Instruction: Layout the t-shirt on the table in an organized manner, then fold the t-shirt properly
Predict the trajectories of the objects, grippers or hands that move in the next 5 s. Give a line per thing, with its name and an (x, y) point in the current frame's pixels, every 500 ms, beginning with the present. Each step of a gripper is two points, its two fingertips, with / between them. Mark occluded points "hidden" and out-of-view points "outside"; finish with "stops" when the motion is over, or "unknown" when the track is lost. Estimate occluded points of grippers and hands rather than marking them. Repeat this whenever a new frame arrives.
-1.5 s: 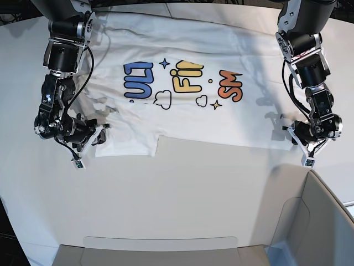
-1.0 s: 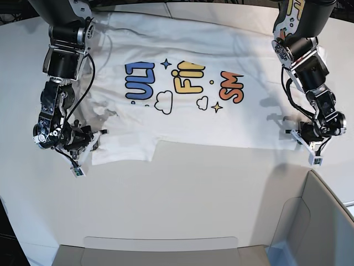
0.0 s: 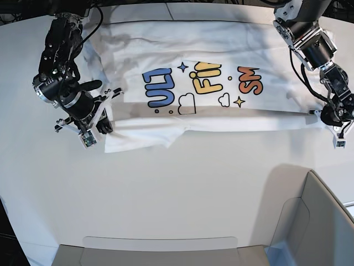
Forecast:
white printed t-shirt: (204, 80) (203, 74) (202, 68) (201, 64) (202, 62) (200, 59) (196, 57) (199, 57) stops
robot's left gripper: (326, 117)/(325, 117) (329, 115)/(328, 114) (334, 88)/(333, 88) (339, 82)/(337, 82) (343, 83)/(342, 83) (340, 66)/(339, 65) (321, 52)/(320, 52) (328, 51)/(321, 50) (340, 46)/(328, 45) (342, 49)/(326, 47) outside/(337, 59)
robot's right gripper: (105, 132)/(104, 132) (97, 123)/(96, 124) (87, 113)/(86, 113) (85, 102)/(84, 102) (85, 97)/(85, 98) (86, 83)/(86, 83) (83, 68)/(83, 68) stops

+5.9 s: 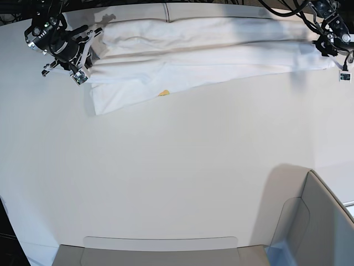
white printed t-shirt: (200, 54) (198, 54) (198, 61) (186, 77) (180, 84) (180, 85) (179, 86) (179, 86) (180, 87) (183, 90) (186, 94)
robot's left gripper: (350, 52)/(333, 49) (348, 52)/(331, 49) (319, 52)/(303, 48) (291, 91)/(277, 87) (301, 97)/(288, 97) (310, 98)/(296, 98) (308, 98)/(295, 98) (309, 98)/(295, 98) (307, 97)/(294, 98) (303, 97)/(290, 98) (303, 98)/(290, 99)
robot's right gripper: (86, 67)/(85, 67) (85, 66)/(85, 67) (81, 81)/(80, 81) (56, 99)/(55, 99) (55, 119)/(55, 119) (61, 104)/(60, 104) (44, 94)/(43, 94) (54, 74)/(54, 74) (73, 87)/(66, 89) (78, 82)/(71, 84) (94, 82)/(87, 84)

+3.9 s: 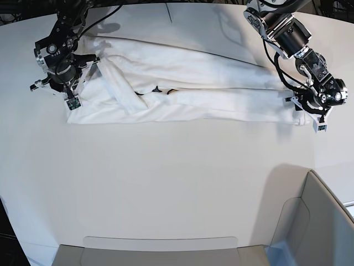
white printed t-shirt: (179, 86) (182, 89) (186, 93) (188, 97) (189, 100) (189, 99) (189, 99) (189, 99) (189, 100) (191, 103) (196, 106)
robot's left gripper: (307, 98)/(294, 98) (307, 97)/(294, 97) (303, 98)/(290, 99) (304, 130)/(291, 131) (331, 102)/(319, 106) (344, 98)/(328, 102) (328, 105)/(312, 105) (317, 99)/(302, 99) (300, 103)/(287, 104) (300, 102)/(299, 103) (316, 105)/(314, 105)
robot's right gripper: (70, 88)/(65, 90) (78, 83)/(71, 85) (91, 77)/(84, 79) (104, 109)/(98, 111) (97, 109)/(91, 111) (102, 107)/(96, 110) stops

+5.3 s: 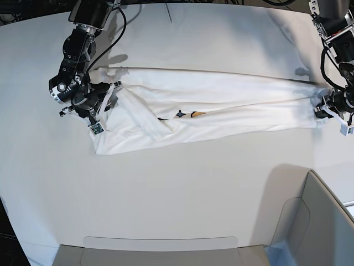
white printed t-shirt: (199, 106) (196, 104) (194, 102) (185, 103) (177, 104) (175, 104) (174, 104) (174, 104) (174, 104) (172, 104) (170, 105)
robot's left gripper: (318, 103)/(316, 104) (331, 101)/(329, 101) (308, 111)/(306, 110) (280, 112)/(277, 111) (242, 111)/(239, 109) (226, 117)/(223, 115) (219, 114)/(213, 111) (222, 121)/(212, 117) (244, 112)/(239, 110) (202, 105)/(198, 103) (199, 108)/(195, 106)

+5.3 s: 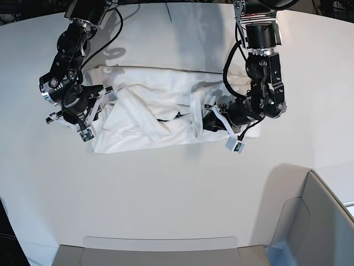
white printed t-shirt: (170, 108) (172, 109) (172, 109) (172, 109) (172, 109) (172, 109) (172, 109) (172, 109) (172, 109) (179, 107) (187, 100)
robot's left gripper: (205, 125)/(201, 124) (219, 133)/(215, 130) (250, 129)/(245, 127) (252, 125)/(247, 123) stops
robot's right gripper: (92, 116)/(85, 119) (105, 130)/(98, 134) (129, 121)/(122, 125) (125, 127)/(118, 131) (143, 121)/(137, 125) (162, 99)/(157, 105) (163, 97)/(159, 104) (151, 131)/(145, 136) (146, 143)/(139, 145) (159, 124)/(152, 127) (181, 105)/(175, 109)

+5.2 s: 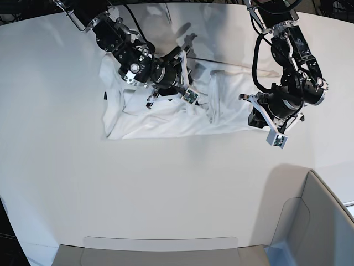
white printed t-shirt: (190, 97) (193, 91) (195, 92) (174, 113) (160, 121) (160, 121) (160, 121) (160, 121) (161, 121) (163, 121) (159, 123)
robot's left gripper: (252, 123)/(247, 120) (252, 122)/(247, 120) (251, 119)/(247, 117) (251, 119)/(247, 117) (252, 119)/(247, 117) (251, 119)/(246, 116) (249, 115)/(245, 113) stops
robot's right gripper: (187, 89)/(182, 95) (205, 84)/(200, 90) (175, 84)/(169, 89) (137, 124)/(131, 126) (132, 145)/(124, 148) (48, 128)/(39, 126) (56, 125)/(47, 125) (74, 130)/(66, 129) (99, 137)/(91, 137) (119, 135)/(111, 136) (118, 135)/(116, 135)

